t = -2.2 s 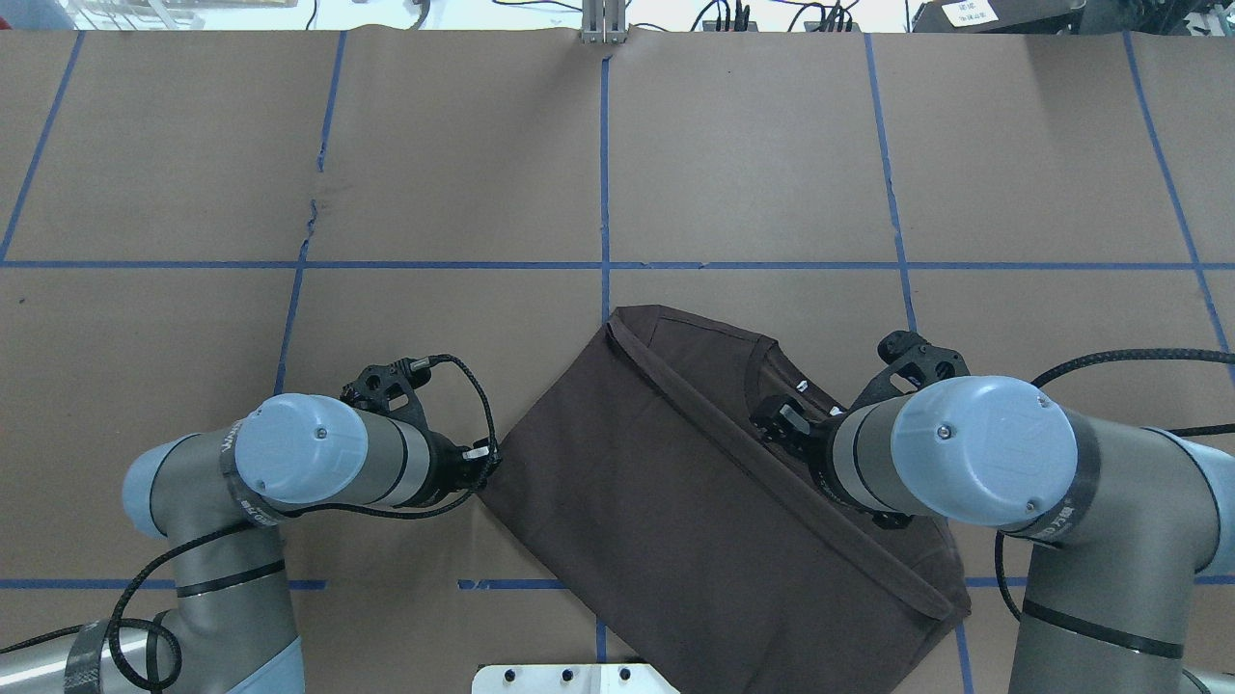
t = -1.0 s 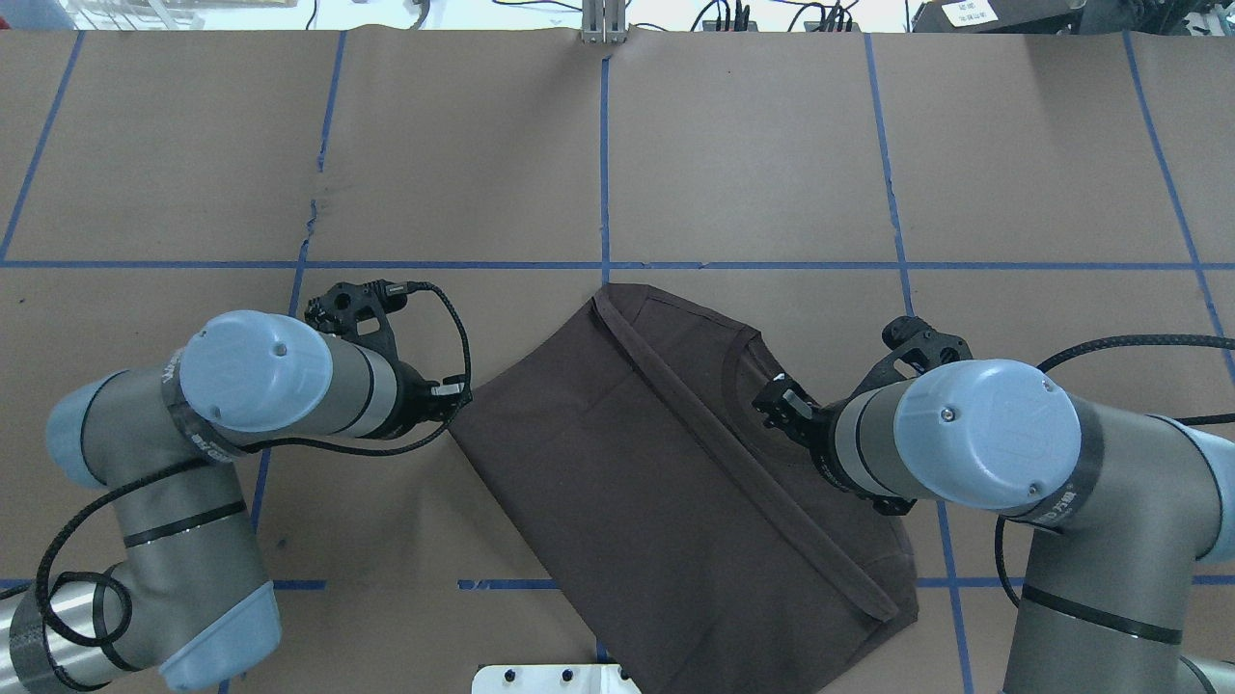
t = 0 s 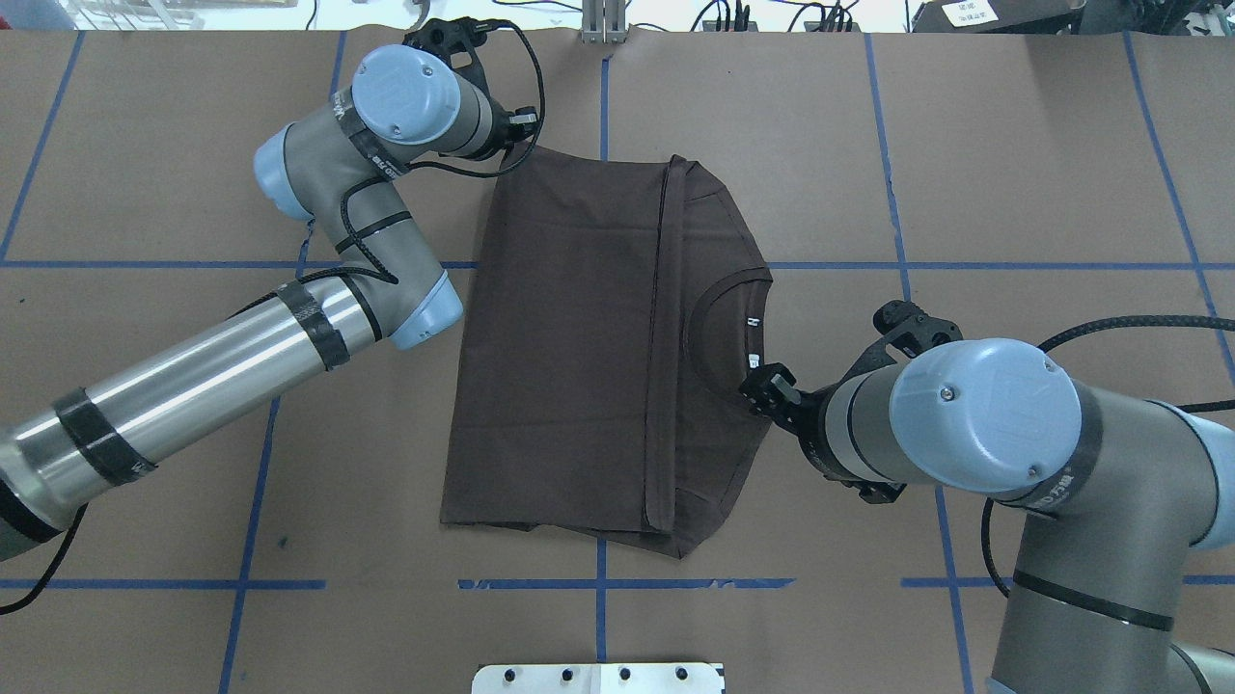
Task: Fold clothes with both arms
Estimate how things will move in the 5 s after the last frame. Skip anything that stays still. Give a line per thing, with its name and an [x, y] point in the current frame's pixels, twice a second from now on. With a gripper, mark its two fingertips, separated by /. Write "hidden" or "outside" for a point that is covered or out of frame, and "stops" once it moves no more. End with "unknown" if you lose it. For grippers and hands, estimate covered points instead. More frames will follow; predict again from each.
robot's left gripper: [508, 143]/[508, 143] [481, 156]/[511, 147] [436, 206]/[463, 199] [421, 237]/[448, 229] stops
robot's right gripper: [761, 409]/[829, 467] [734, 404]/[802, 462] [685, 425]/[753, 472] [652, 462]/[725, 491] [646, 492]/[721, 512] [634, 514]/[709, 531] [633, 516]/[707, 529] [711, 513]/[787, 521] [729, 507]/[807, 520] [698, 481]/[764, 518] [699, 489]/[740, 529]

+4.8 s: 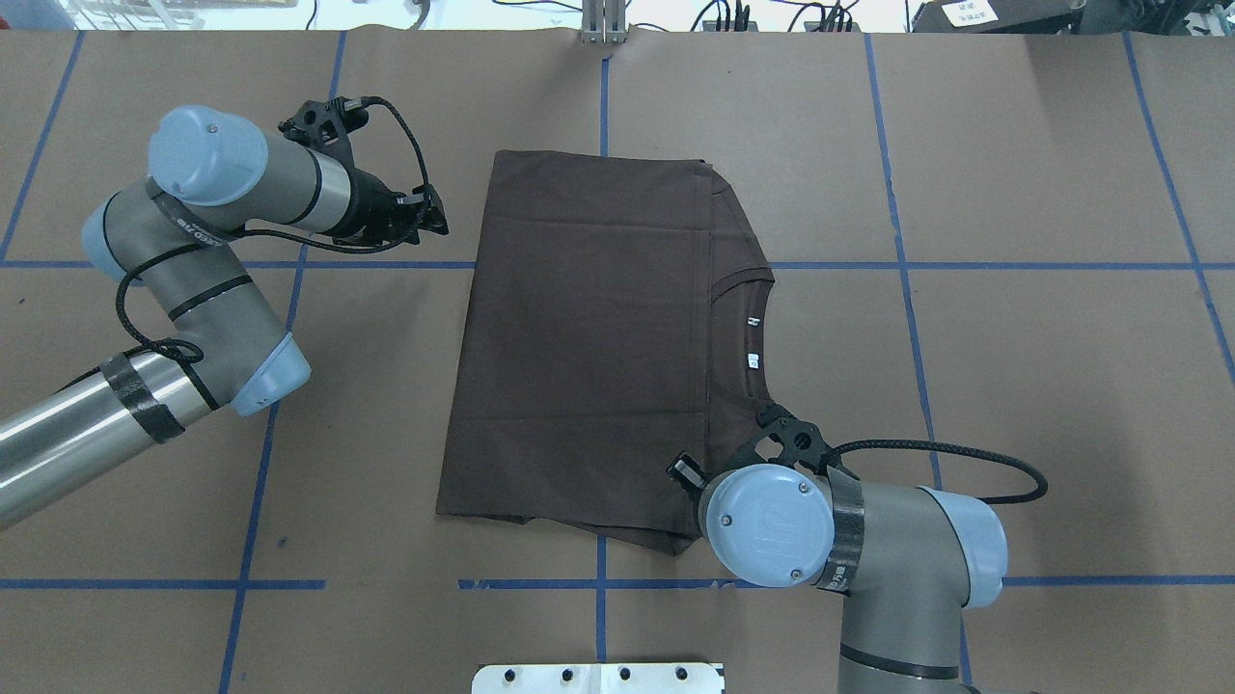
robot's left gripper: [420, 237]/[447, 228] [422, 235]/[449, 225] [423, 233]/[450, 224] [422, 235]/[449, 225] [422, 234]/[449, 224] [420, 234]/[447, 225] [419, 236]/[446, 226] [464, 318]/[491, 303] [468, 426]/[496, 410] [452, 479]/[481, 464] [447, 499]/[477, 485]
robot's right gripper: [695, 484]/[747, 528] [697, 489]/[737, 530] [688, 495]/[728, 535] [686, 501]/[722, 536] [686, 505]/[718, 535] [699, 520]/[704, 525] [698, 530]/[699, 531] [705, 525]/[706, 527] [713, 521]/[714, 522] stops

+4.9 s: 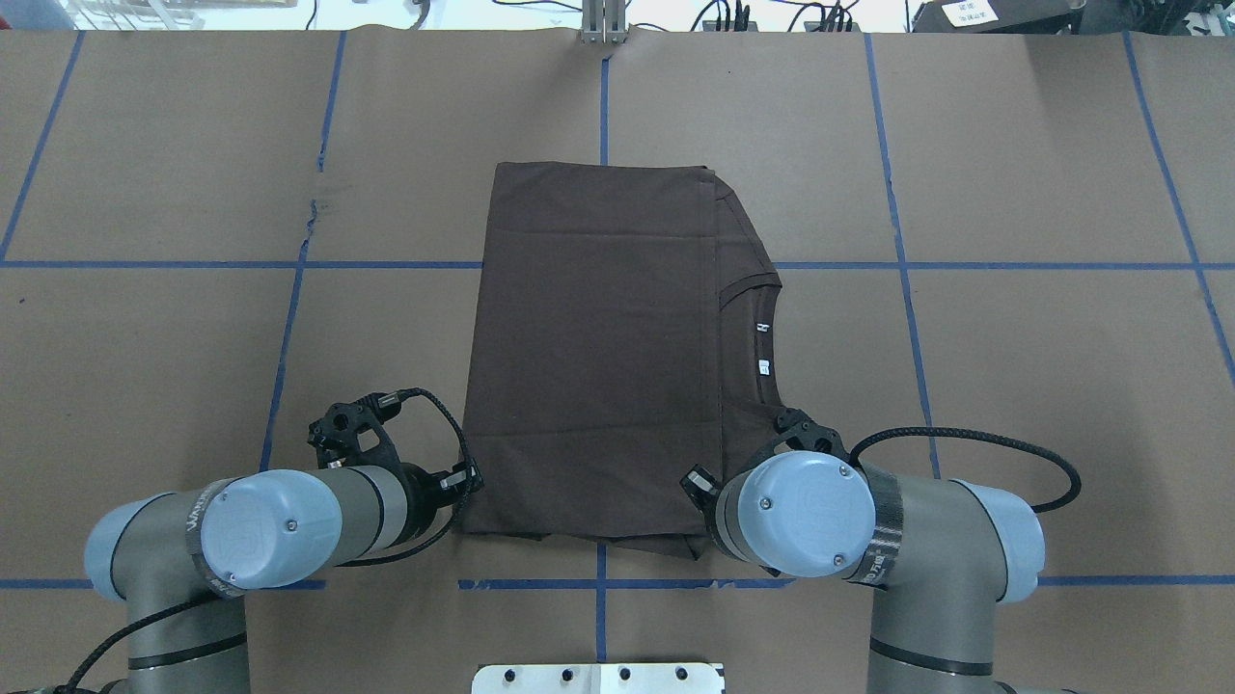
dark brown T-shirt: [616, 360] [616, 360] [616, 360] [613, 378] [608, 390] [605, 373] [602, 357] [598, 342] [593, 332] stops
robot's left gripper: [447, 497]/[477, 482] [450, 519]/[479, 505] [460, 520]/[475, 512] [473, 529]/[474, 529] [475, 608]/[476, 607] [471, 530]/[473, 530] [457, 359]/[458, 359] [451, 271]/[452, 271] [391, 194]/[429, 182] [414, 218]/[477, 196] [518, 306]/[551, 297]
robot's right gripper: [721, 521]/[722, 523] [720, 522]/[722, 523] [720, 522]/[722, 523] [720, 523]/[721, 524] [744, 549]/[745, 551] [742, 454]/[744, 455] [718, 317]/[719, 319] [690, 224]/[693, 227] [701, 116]/[744, 156] [710, 142]/[764, 190] [711, 151]/[766, 199]

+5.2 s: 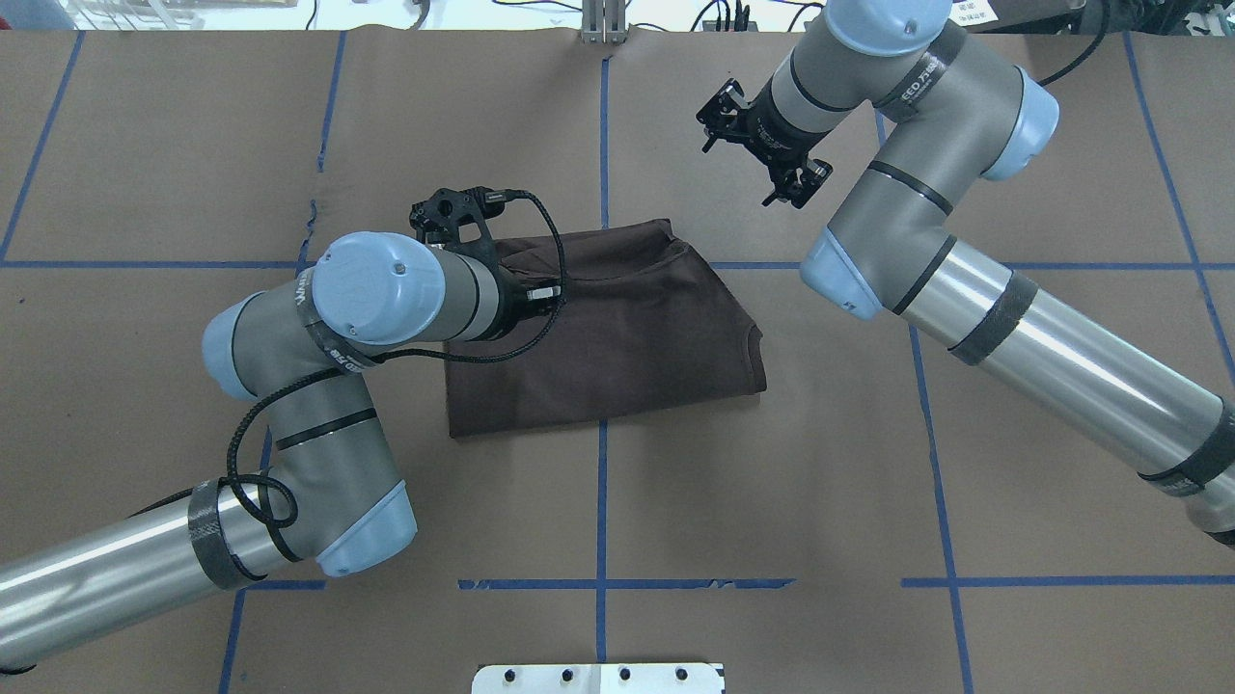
robot's left gripper: [537, 315]/[544, 314] [543, 303]/[543, 303] [532, 227]/[532, 227] [500, 150]/[501, 150] [365, 153]/[366, 153] [44, 90]/[45, 90] outside outside outside outside outside
robot's right gripper: [712, 155]/[767, 203] [715, 163]/[770, 211] [706, 170]/[760, 221] [701, 179]/[754, 231] [848, 208]/[908, 251] [1199, 219]/outside outside outside outside outside outside

